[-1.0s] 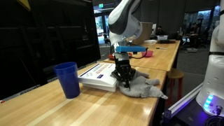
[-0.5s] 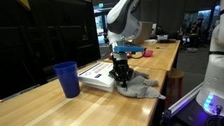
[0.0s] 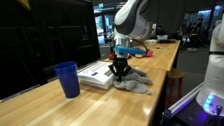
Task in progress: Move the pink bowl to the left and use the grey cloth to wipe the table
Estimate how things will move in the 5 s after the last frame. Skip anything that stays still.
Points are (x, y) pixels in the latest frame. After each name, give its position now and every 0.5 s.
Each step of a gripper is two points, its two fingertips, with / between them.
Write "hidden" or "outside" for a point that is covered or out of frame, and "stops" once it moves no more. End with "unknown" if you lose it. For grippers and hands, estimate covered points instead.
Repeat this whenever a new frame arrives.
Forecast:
grey cloth: (132, 82) (132, 78) (135, 74) (138, 70) (140, 68) (140, 67) (136, 63) (133, 59) (131, 55) (132, 54) (133, 53)
gripper: (119, 84)/(119, 84) (119, 80)/(119, 80) (124, 76)/(123, 75) (129, 70)/(128, 70) (131, 68)/(131, 68) (131, 68)/(131, 67) (129, 63)/(129, 63) (126, 53)/(126, 53) (129, 45)/(129, 45) (131, 40)/(131, 40) (134, 39)/(130, 38)

